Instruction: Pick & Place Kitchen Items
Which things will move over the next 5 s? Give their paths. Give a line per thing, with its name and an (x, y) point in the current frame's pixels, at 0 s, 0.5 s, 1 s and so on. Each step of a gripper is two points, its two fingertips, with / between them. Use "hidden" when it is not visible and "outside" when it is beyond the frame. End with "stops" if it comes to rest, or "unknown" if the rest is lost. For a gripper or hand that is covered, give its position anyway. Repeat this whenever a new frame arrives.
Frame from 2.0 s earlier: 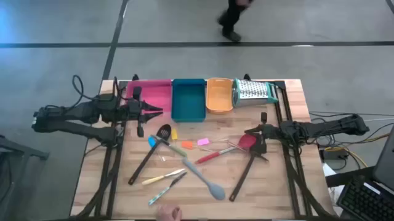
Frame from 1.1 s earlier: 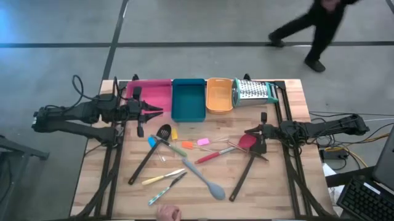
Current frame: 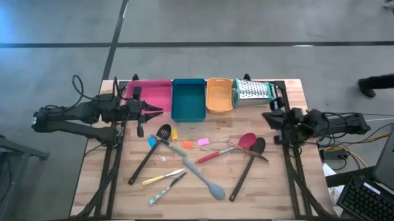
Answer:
robot's right gripper: (260, 115)/(260, 114) (236, 128)/(236, 128) (249, 145)/(249, 145) (243, 148)/(243, 148) (246, 151)/(246, 151) (243, 158)/(245, 155) (246, 156)/(249, 151) (245, 152)/(248, 148) (245, 151)/(247, 148) (245, 150)/(246, 149) (241, 152)/(242, 151)

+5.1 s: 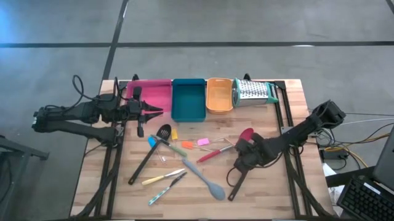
pink knife: (244, 150) (234, 133) (227, 115) (220, 97) (217, 89) (217, 92) stops
robot's right gripper: (240, 152)/(240, 151) (228, 131)/(229, 130) (214, 91)/(215, 90) (214, 82)/(215, 82) (215, 87)/(216, 87) (214, 91)/(215, 91) (212, 92)/(215, 90) (211, 87)/(215, 84) (210, 93)/(214, 89) (219, 116)/(220, 113) (232, 129)/(232, 129)

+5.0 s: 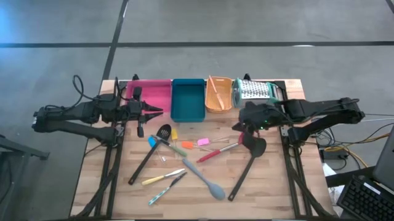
robot's left gripper: (163, 110)/(163, 112) (163, 110)/(163, 112) (164, 109)/(164, 111) (152, 111)/(153, 114) (160, 126)/(160, 132) (175, 130)/(174, 136) (201, 136)/(201, 141) (200, 135)/(199, 141) (193, 130)/(193, 135) (191, 129)/(190, 135) (190, 128)/(190, 133)
robot's right gripper: (232, 129)/(232, 129) (242, 135)/(242, 134) (251, 136)/(251, 135) (251, 137)/(251, 136) (250, 133)/(250, 133) (250, 133)/(250, 133) (250, 133)/(249, 132) (245, 133)/(245, 133) (235, 141)/(235, 141) (228, 148)/(227, 143) (225, 153)/(224, 148)

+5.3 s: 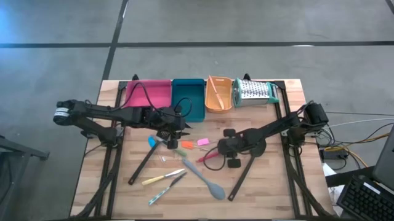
red serving spoon: (228, 150) (230, 138) (227, 130) (223, 127) (222, 126) (218, 124) (196, 110) (163, 99) (145, 97) (140, 97) (141, 96)
robot's left gripper: (190, 128)/(190, 133) (191, 127)/(190, 133) (193, 124)/(192, 130) (196, 125)/(195, 130) (198, 123)/(197, 127) (196, 122)/(196, 124) (177, 108)/(177, 110) (140, 100)/(140, 102) (123, 99)/(124, 101) (121, 95)/(121, 97) (125, 93)/(125, 95)
robot's right gripper: (224, 153)/(224, 150) (225, 143)/(225, 141) (223, 130)/(223, 128) (216, 130)/(216, 128) (216, 129)/(216, 127) (218, 130)/(218, 126) (230, 129)/(233, 121) (236, 126)/(238, 121) (237, 126)/(238, 122) (236, 124)/(237, 120) (236, 123)/(238, 119)

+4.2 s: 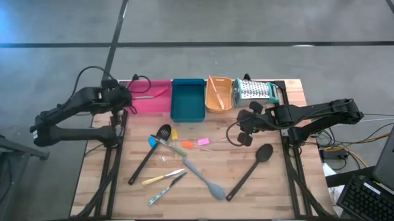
robot's left gripper: (120, 99)/(121, 100) (124, 95)/(124, 97) (127, 93)/(126, 94) (127, 91)/(126, 97) (124, 90)/(123, 97) (129, 97)/(129, 104) (128, 100)/(130, 107) (143, 101)/(146, 107) (157, 113)/(158, 118) (161, 128)/(161, 135) (163, 126)/(164, 133)
robot's right gripper: (237, 125)/(238, 122) (236, 124)/(237, 120) (236, 123)/(238, 119) (237, 125)/(239, 120) (237, 124)/(238, 121) (236, 125)/(237, 121) (235, 126)/(238, 120) (235, 126)/(238, 120) (236, 125)/(237, 121) (236, 125)/(237, 122) (230, 130)/(231, 126)

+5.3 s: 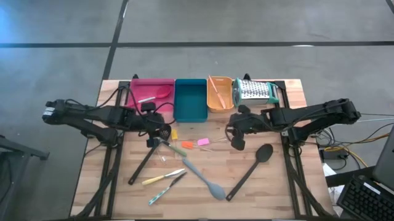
robot's right gripper: (225, 131)/(226, 127) (215, 139)/(215, 134) (209, 143)/(207, 136) (209, 144)/(207, 138) (209, 143)/(209, 141) (210, 141)/(210, 141) (205, 141)/(205, 141) (202, 144)/(200, 138) (205, 146)/(203, 139) (204, 141)/(204, 140) (202, 134)/(202, 133)

